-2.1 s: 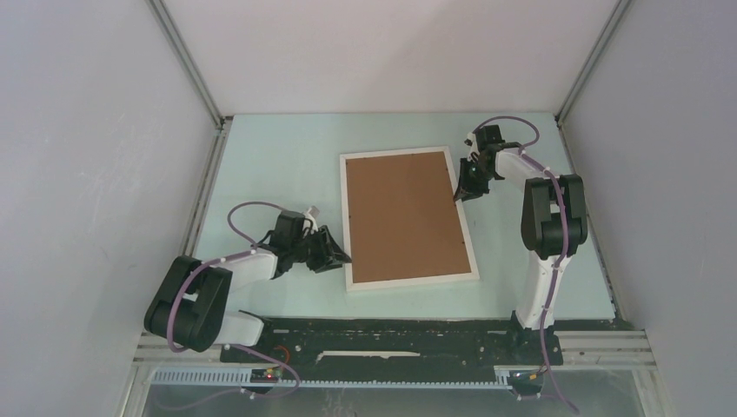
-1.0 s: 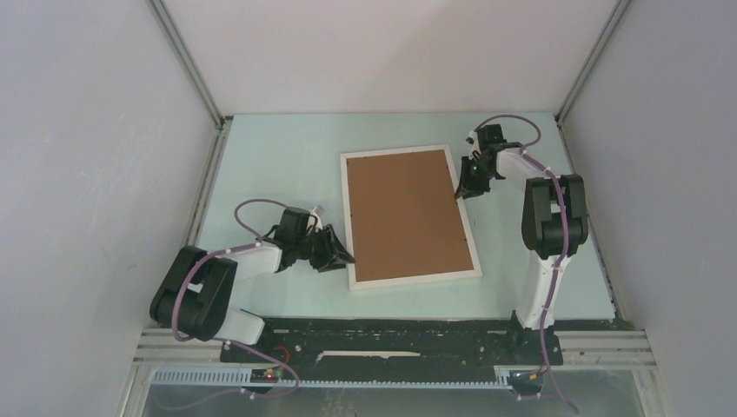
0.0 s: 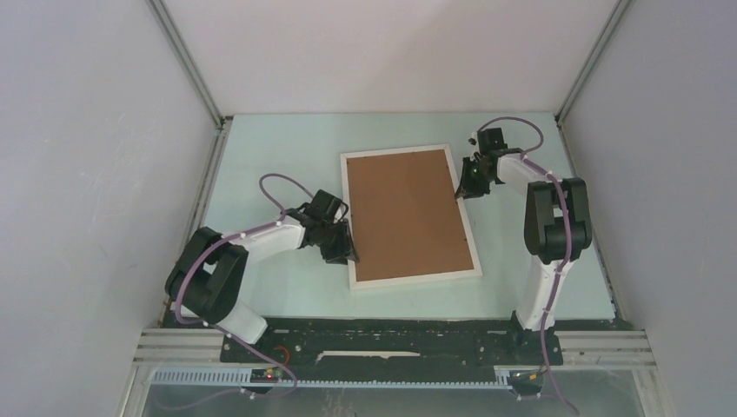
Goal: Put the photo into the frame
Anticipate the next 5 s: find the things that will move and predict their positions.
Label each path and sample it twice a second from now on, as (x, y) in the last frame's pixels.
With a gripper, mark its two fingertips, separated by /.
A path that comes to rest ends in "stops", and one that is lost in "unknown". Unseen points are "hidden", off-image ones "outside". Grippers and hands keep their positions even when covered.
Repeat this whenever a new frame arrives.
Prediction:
white picture frame with brown backing: (405, 215) (405, 215) (405, 215) (409, 214) (411, 202) (412, 191) (406, 188) (405, 188) (398, 200) (404, 224) (404, 226)
robot's left gripper: (349, 262)/(357, 260) (330, 232)/(354, 225) (336, 235)/(350, 227) (352, 239)/(358, 236) (361, 240)/(367, 238) (412, 257)/(418, 256) (345, 192)/(367, 185) (312, 159)/(333, 148) (320, 186)/(334, 176) (318, 241)/(336, 229) (319, 242)/(332, 234)
robot's right gripper: (458, 197)/(461, 198) (452, 202)/(471, 208) (464, 228)/(488, 239) (472, 262)/(487, 270) (465, 255)/(481, 263) (454, 226)/(472, 230) (462, 208)/(478, 222) (456, 207)/(472, 223) (449, 209)/(469, 221) (464, 220)/(481, 233) (471, 237)/(481, 250)

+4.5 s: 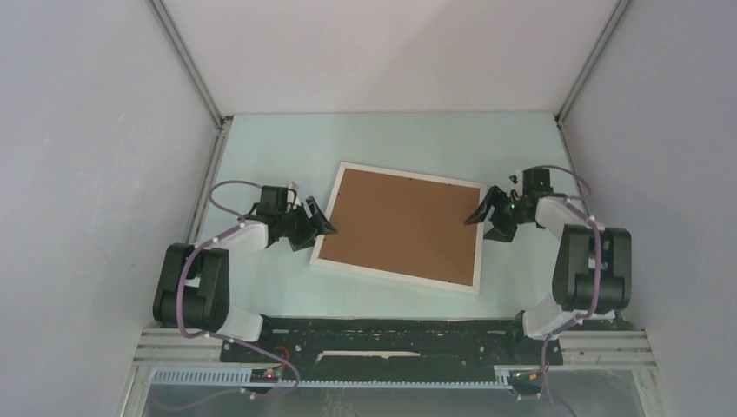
white picture frame with brown backing: (404, 226) (404, 226) (405, 227) (385, 216) (375, 214) stops
robot's left gripper: (318, 242)/(336, 231) (319, 243)/(332, 234) (315, 248)/(332, 236) (302, 260)/(321, 245) (294, 242)/(308, 232) (298, 241)/(305, 236) (299, 237)/(302, 235) stops
robot's right gripper: (465, 223)/(482, 235) (471, 236)/(482, 249) (474, 225)/(487, 236) (441, 194)/(456, 203) (462, 218)/(469, 227) (457, 208)/(461, 214) (456, 210)/(459, 215) (453, 214)/(456, 218) (452, 215)/(456, 219) (446, 214)/(451, 218) (441, 216)/(450, 219)

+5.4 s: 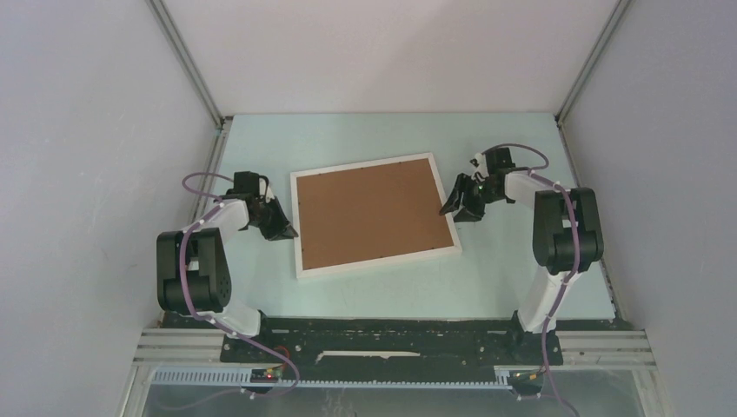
robot's right gripper: (440, 213)/(452, 220) (446, 217)/(452, 221) (446, 217)/(451, 221) (446, 217)/(451, 220) (445, 217)/(451, 219) (445, 217)/(451, 218) (435, 190)/(449, 198) (437, 174)/(449, 181) (440, 183)/(447, 188) (438, 177)/(445, 184) (439, 178)/(444, 183)

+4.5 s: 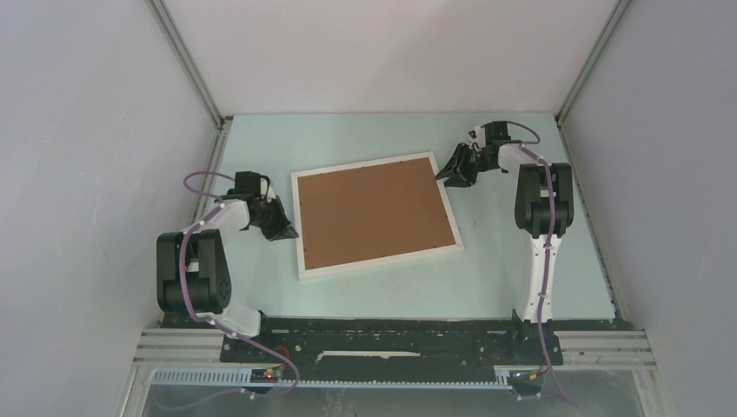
robot's right gripper: (438, 177)/(445, 184) (439, 178)/(444, 183) (436, 178)/(442, 182) (440, 179)/(445, 184) (437, 179)/(442, 184) (436, 180)/(442, 185) (433, 178)/(440, 181) (433, 180)/(439, 182) (422, 176)/(441, 179) (444, 187)/(467, 194) (445, 234)/(465, 245)

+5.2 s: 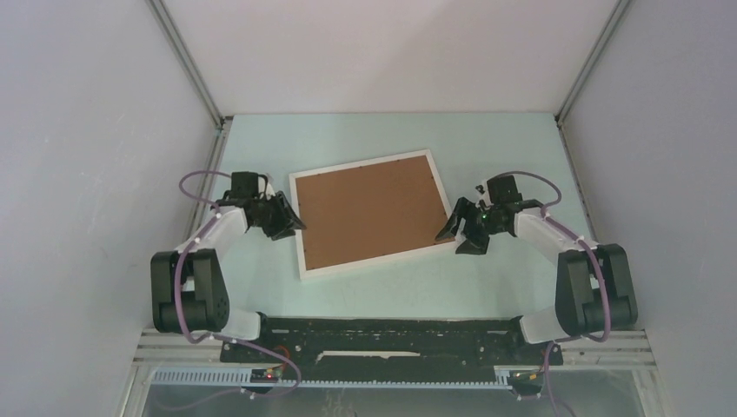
white picture frame with brown backing: (371, 213) (367, 211) (376, 197) (381, 192) (382, 192) (388, 197) (394, 202) stops
robot's left gripper: (295, 233)/(305, 227) (296, 253)/(315, 239) (382, 278)/(401, 276) (306, 180)/(330, 168) (299, 188)/(319, 175) (315, 220)/(328, 211) (317, 224)/(324, 220) stops
robot's right gripper: (438, 238)/(456, 250) (434, 235)/(450, 249) (428, 192)/(444, 203) (435, 196)/(449, 209) (430, 198)/(444, 210) (440, 204)/(451, 214) (451, 207)/(458, 215) (447, 209)/(453, 215) stops

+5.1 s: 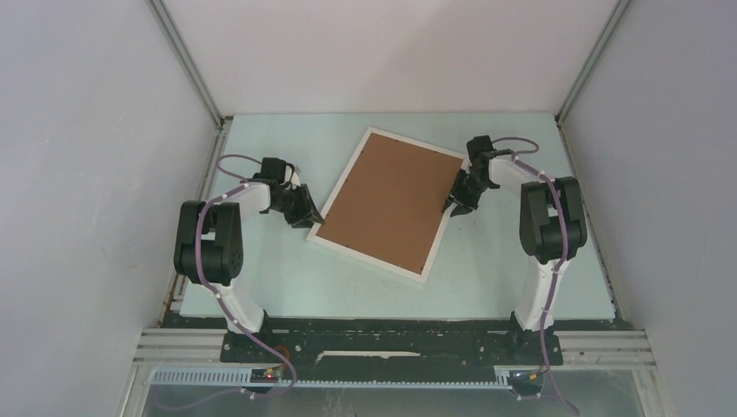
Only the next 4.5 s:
robot's left gripper: (317, 225)/(323, 221) (319, 226)/(325, 223) (324, 233)/(329, 230) (324, 233)/(329, 230) (324, 233)/(329, 230) (324, 233)/(329, 230) (324, 233)/(329, 230) (324, 233)/(329, 230) (332, 237)/(336, 235) (332, 237)/(336, 235)
robot's right gripper: (443, 211)/(450, 215) (432, 201)/(450, 212) (437, 243)/(455, 252) (437, 259)/(444, 263) (438, 262)/(444, 265) (439, 263)/(444, 264) (440, 263)/(445, 263) (440, 259)/(448, 259) (392, 242)/(406, 240) (368, 250)/(374, 248)

